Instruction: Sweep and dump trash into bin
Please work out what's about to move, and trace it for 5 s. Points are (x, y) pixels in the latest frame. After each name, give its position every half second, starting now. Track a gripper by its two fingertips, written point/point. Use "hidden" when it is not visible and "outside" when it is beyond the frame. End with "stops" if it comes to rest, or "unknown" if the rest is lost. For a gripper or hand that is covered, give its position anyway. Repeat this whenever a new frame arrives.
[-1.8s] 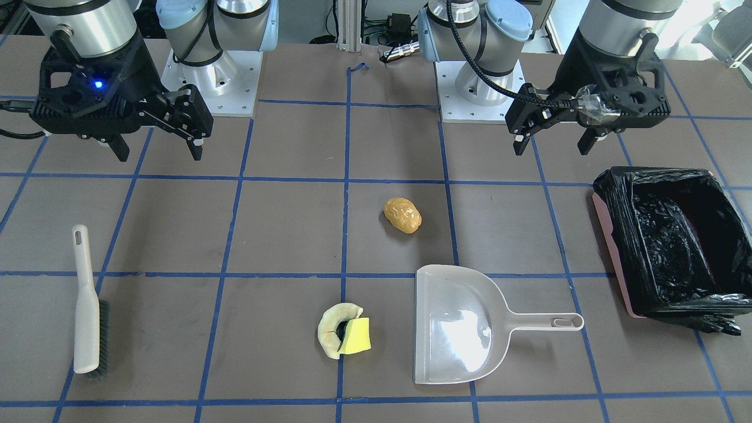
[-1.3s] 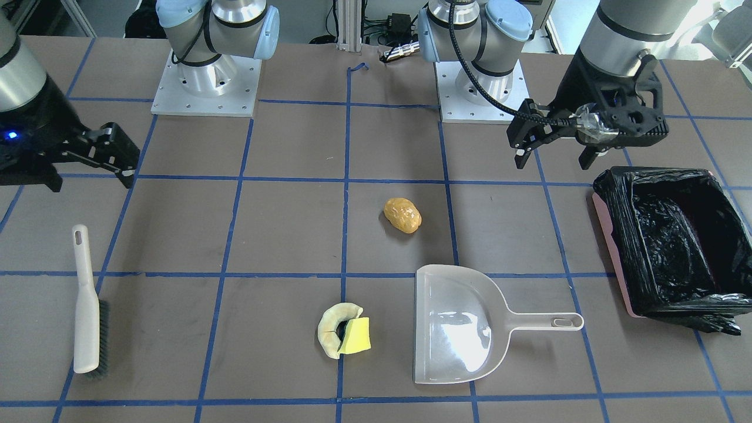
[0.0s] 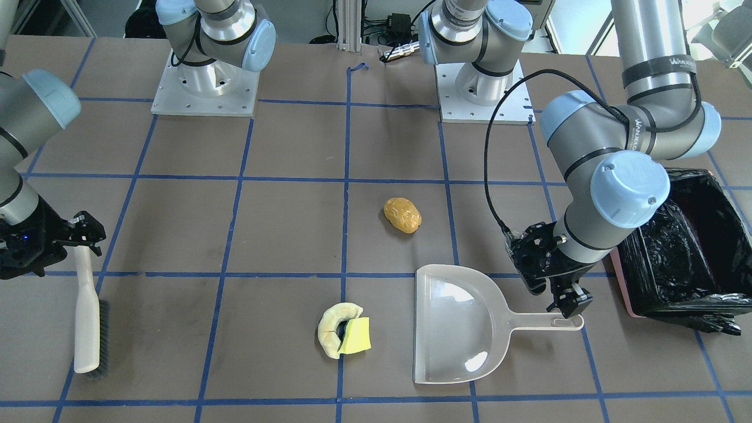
white hand brush: (88, 309) (88, 309) (88, 309) (95, 309) (102, 309) (98, 304) (123, 296) (185, 283) (247, 289) (286, 296) (313, 299)
robot's left gripper: (549, 307)/(523, 264) (540, 333)/(532, 288) (546, 343)/(539, 299) (546, 346)/(538, 304) (543, 339)/(539, 321) stops
robot's right gripper: (98, 254)/(44, 272) (105, 255)/(58, 274) (107, 251)/(66, 267) (103, 253)/(70, 266) (94, 258)/(79, 263) (87, 251)/(73, 256) (117, 236)/(102, 239) (207, 221)/(193, 220) (278, 235)/(266, 233) (316, 240)/(304, 238) (340, 241)/(328, 240)

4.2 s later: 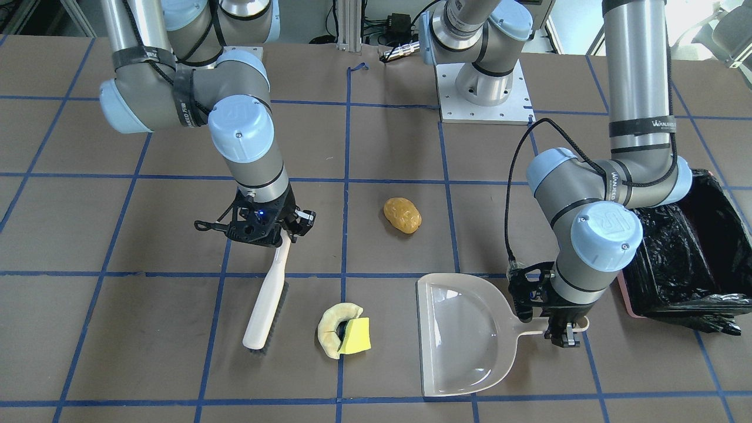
white hand brush: (268, 294) (295, 297) (323, 300) (359, 311) (389, 314) (407, 306) (417, 292) (376, 248) (346, 208) (354, 179) (367, 188)
white dustpan: (477, 333) (475, 333) (472, 334) (473, 334) (474, 334) (474, 334) (475, 332) (486, 312) (492, 286) (480, 236) (473, 222)
pale curved food piece: (335, 327) (338, 328) (344, 330) (381, 341) (410, 348) (428, 348) (445, 345) (455, 325) (461, 299) (453, 248) (446, 234)
yellow and green sponge: (355, 336) (360, 335) (366, 335) (404, 345) (432, 353) (448, 360) (462, 362) (473, 344) (479, 317) (469, 263) (462, 249)
robot's left gripper: (548, 338)/(544, 322) (545, 337)/(541, 321) (543, 337)/(539, 322) (543, 338)/(539, 322) (544, 338)/(539, 322) (544, 338)/(539, 322) (544, 338)/(540, 322) (556, 334)/(552, 318) (562, 291)/(559, 276) (545, 237)/(543, 224) (536, 225)/(534, 212)
robot's right gripper: (294, 239)/(282, 237) (327, 238)/(315, 236) (345, 246)/(333, 244) (371, 256)/(360, 254) (410, 259)/(399, 258) (436, 247)/(424, 246) (440, 241)/(428, 240) (400, 206)/(388, 204) (367, 156)/(355, 153) (374, 134)/(364, 131) (387, 146)/(377, 143)

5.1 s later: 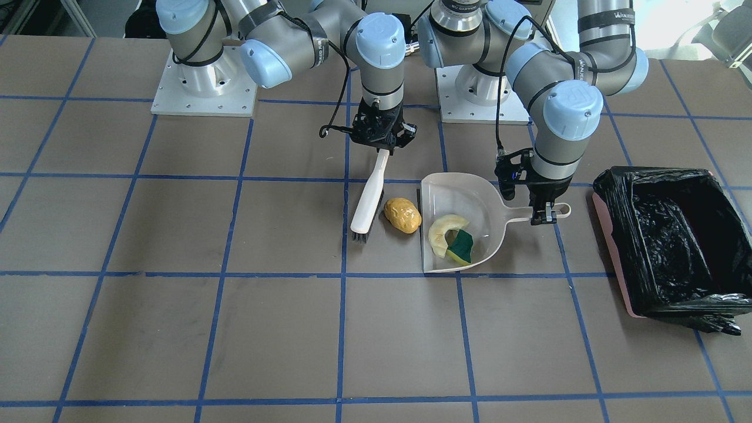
white hand brush: (371, 193) (400, 203) (416, 207) (424, 207) (423, 206) (419, 206) (413, 206) (406, 207) (418, 218) (430, 228) (432, 228)
white dustpan: (471, 221) (471, 225) (472, 228) (472, 231) (473, 233) (474, 236) stops
brown potato: (402, 215) (418, 229) (433, 234) (448, 232) (446, 233) (438, 235) (429, 237) (426, 239) (439, 243) (452, 247) (455, 248)
pale curved food piece: (444, 233) (449, 244) (452, 249) (452, 250) (454, 251) (457, 251) (459, 251) (460, 252) (469, 253) (478, 255) (479, 255)
yellow and green sponge: (459, 247) (467, 252) (471, 254) (473, 254) (474, 256) (476, 258) (477, 261) (477, 261) (483, 259) (488, 258) (489, 257)
robot's left gripper: (534, 225)/(531, 212) (530, 227)/(527, 215) (532, 232)/(530, 220) (533, 234)/(530, 222) (533, 235)/(530, 223) (537, 237)/(533, 225) (538, 238)/(534, 225) (537, 238)/(534, 225) (533, 239)/(530, 226) stops
robot's right gripper: (391, 152)/(381, 149) (416, 164)/(406, 162) (440, 165)/(430, 163) (448, 162)/(437, 160) (446, 161)/(435, 159) (437, 163)/(426, 160) (431, 162)/(421, 160) (421, 164)/(410, 162) (423, 165)/(413, 163) (442, 183)/(431, 181) (451, 183)/(440, 181)

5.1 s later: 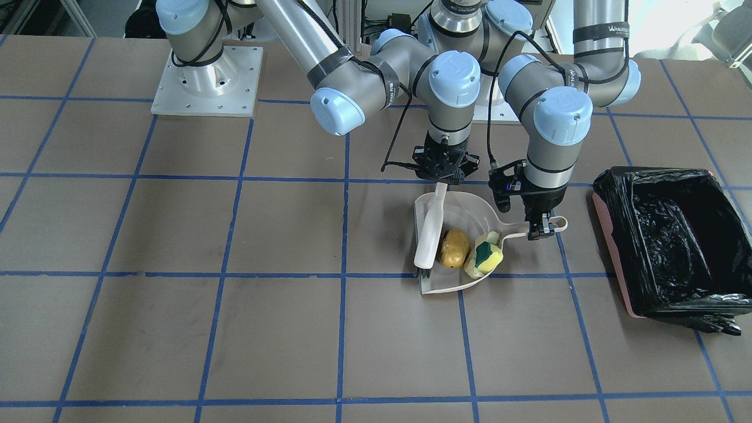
white hand brush: (431, 227) (393, 219) (354, 212) (277, 231) (189, 257) (100, 283) (85, 296) (78, 301) stops
white dustpan: (469, 239) (478, 244) (487, 249) (554, 225) (637, 192) (721, 159) (734, 172) (741, 194) (737, 230) (689, 318) (634, 351)
brown potato: (455, 248) (465, 252) (475, 256) (544, 232) (631, 199) (718, 166) (703, 202) (678, 245) (658, 280) stops
pale curved food piece: (479, 255) (492, 260) (504, 266) (573, 240) (660, 206) (746, 172) hidden hidden (658, 262) stops
yellow and green sponge: (489, 257) (504, 263) (518, 269) hidden hidden hidden hidden hidden (677, 291) stops
robot's left gripper: (531, 239)/(528, 227) (528, 240)/(525, 228) (543, 248)/(538, 235) (639, 233)/(630, 219) (744, 181)/(734, 168) outside outside outside outside outside (685, 357)/(667, 341)
robot's right gripper: (448, 180)/(437, 178) (427, 168)/(416, 166) (383, 156)/(371, 153) (321, 161)/(308, 158) (200, 194)/(185, 192) (132, 226)/(118, 225) (112, 253)/(98, 253) (101, 255)/(87, 255) stops

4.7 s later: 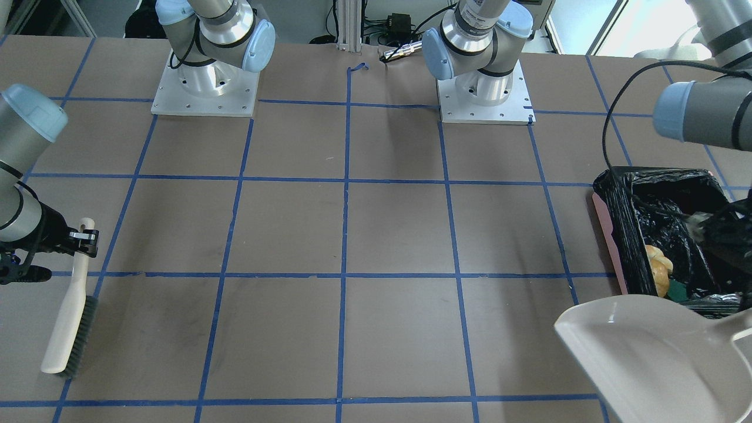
white dustpan: (667, 357) (606, 346) (544, 334) (482, 323) (477, 325) stops
robot's left gripper: outside (614, 354)/(601, 338) (550, 334)/(545, 317) (547, 333)/(544, 317) (544, 334)/(541, 318) (547, 341)/(542, 317) (550, 341)/(536, 293) (557, 260)/(520, 220) (545, 171)/(493, 147) (535, 135)/(478, 130) (535, 127)/(479, 126)
robot's right gripper: (96, 253)/(82, 253) (98, 252)/(84, 252) (98, 252)/(85, 252) (102, 252)/(82, 253) (106, 255)/(76, 255) (103, 257)/(70, 256) (85, 262)/(42, 262) (113, 246)/(59, 244) (166, 202)/(109, 198) (215, 159)/(158, 153) (223, 152)/(164, 145)

